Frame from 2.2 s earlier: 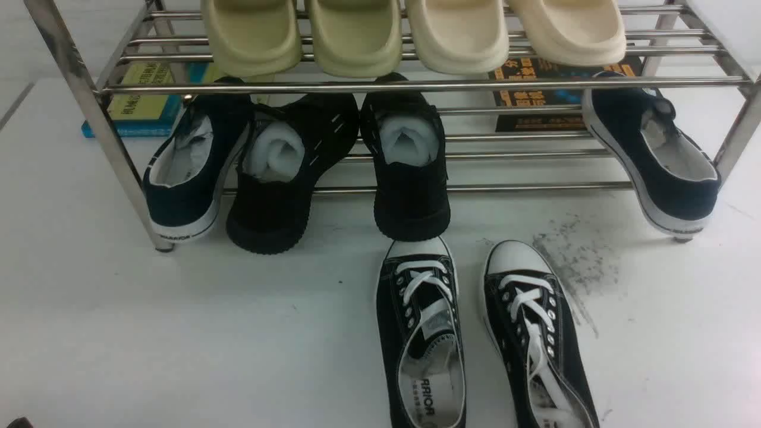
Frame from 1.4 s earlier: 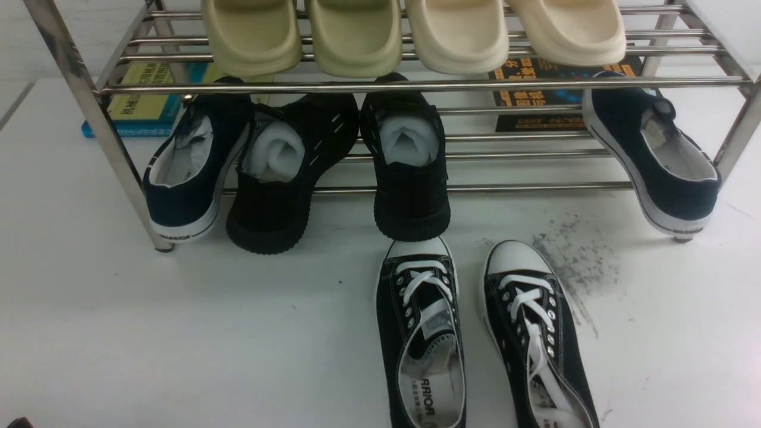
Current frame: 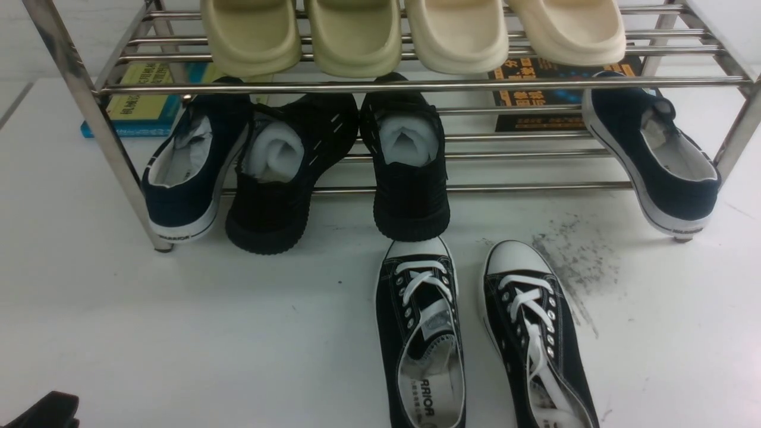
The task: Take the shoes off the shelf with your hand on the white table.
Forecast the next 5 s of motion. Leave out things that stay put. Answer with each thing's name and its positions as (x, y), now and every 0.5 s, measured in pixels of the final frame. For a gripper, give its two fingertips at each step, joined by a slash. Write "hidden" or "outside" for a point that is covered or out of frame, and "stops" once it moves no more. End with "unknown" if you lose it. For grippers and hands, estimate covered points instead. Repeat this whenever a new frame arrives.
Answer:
navy slip-on shoe: (197, 162) (197, 162) (197, 162) (197, 162) (197, 160) (197, 159) (185, 179) (124, 226) (113, 296) (114, 371) (137, 351)
robot's left gripper: (58, 426)/(58, 406) (30, 369)/(30, 369) (67, 226)/(97, 217) (106, 178)/(149, 168) (127, 170)/(167, 162) (145, 191)/(171, 186) (153, 213)/(157, 212) (52, 239)/(58, 237) outside outside (53, 423)/(59, 419)

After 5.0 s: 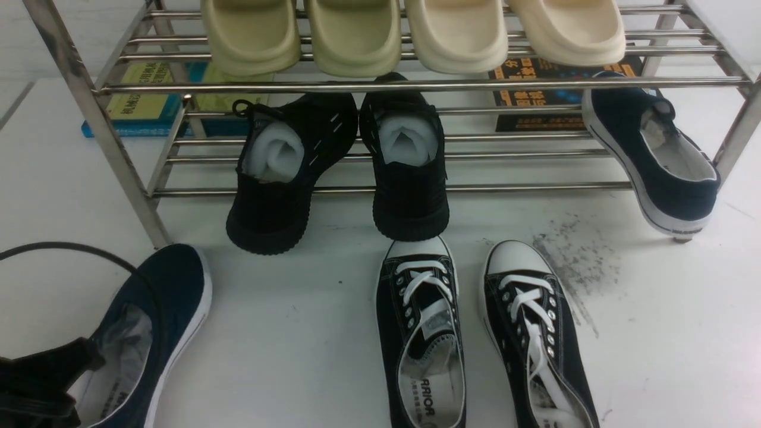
navy slip-on shoe: (137, 351) (149, 353) stops
navy slip-on shoe: (653, 155) (653, 155) (653, 155) (653, 155) (653, 155) (653, 155) (653, 155) (654, 157) (653, 188) (649, 262) (419, 333)
robot's left gripper: (53, 423)/(59, 419) outside outside/(105, 403) (35, 390)/(86, 364) (29, 391)/(80, 366) (27, 400)/(77, 375) (33, 399)/(70, 382) (35, 399)/(67, 383) (32, 404)/(65, 388) (19, 386)/(52, 371) (14, 381)/(48, 368)
robot's right gripper: outside outside outside outside outside (720, 212)/(728, 213) (660, 175)/(689, 169) (634, 181)/(658, 174) (673, 190)/(676, 190) (640, 276)/(644, 275) (402, 401)/(407, 399)

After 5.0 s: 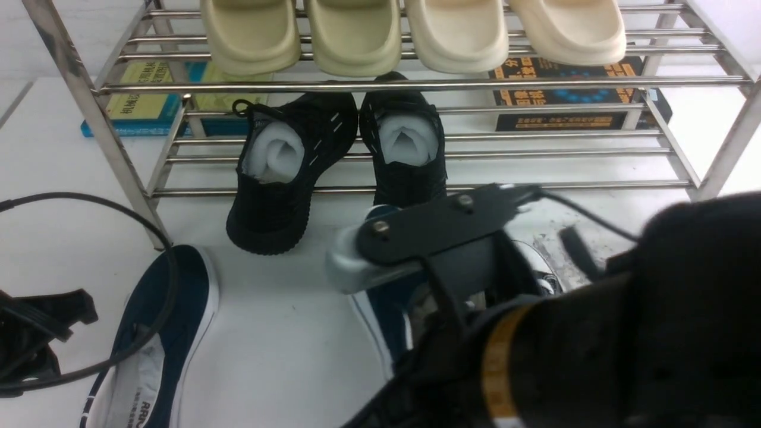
navy slip-on shoe: (419, 333) (339, 346) (320, 342) (319, 374) (306, 386) (296, 365) (292, 357) stops
robot's left gripper: (14, 381)/(48, 368) (14, 381)/(48, 368) (14, 385)/(47, 371) (13, 385)/(47, 372) (13, 386)/(47, 372) (13, 386)/(47, 372) (16, 391)/(49, 376) (17, 386)/(51, 372) (19, 387)/(52, 372) (6, 386)/(41, 373) outside/(19, 371)
robot's right gripper: (402, 401)/(407, 399) (272, 395)/(277, 393) (267, 394)/(273, 392) (326, 424)/(334, 420) outside (237, 414)/(248, 410) (200, 403)/(268, 372) (560, 174)/(565, 169) outside outside outside

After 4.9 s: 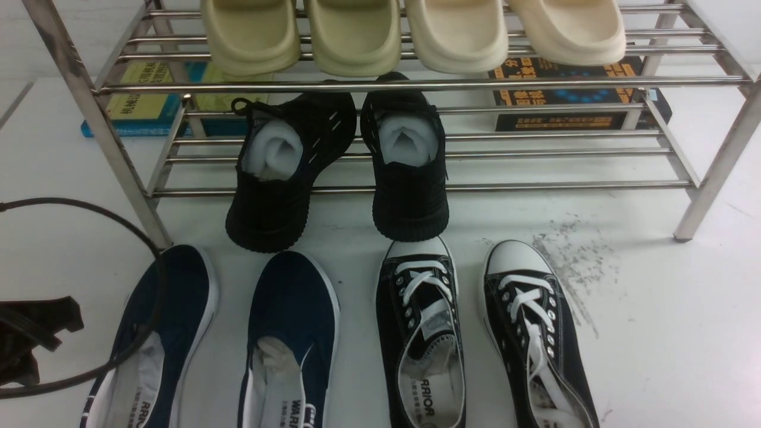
robot's left gripper: outside/(25, 372) outside/(1, 375) outside outside outside outside outside outside outside (22, 416)/(22, 416) outside

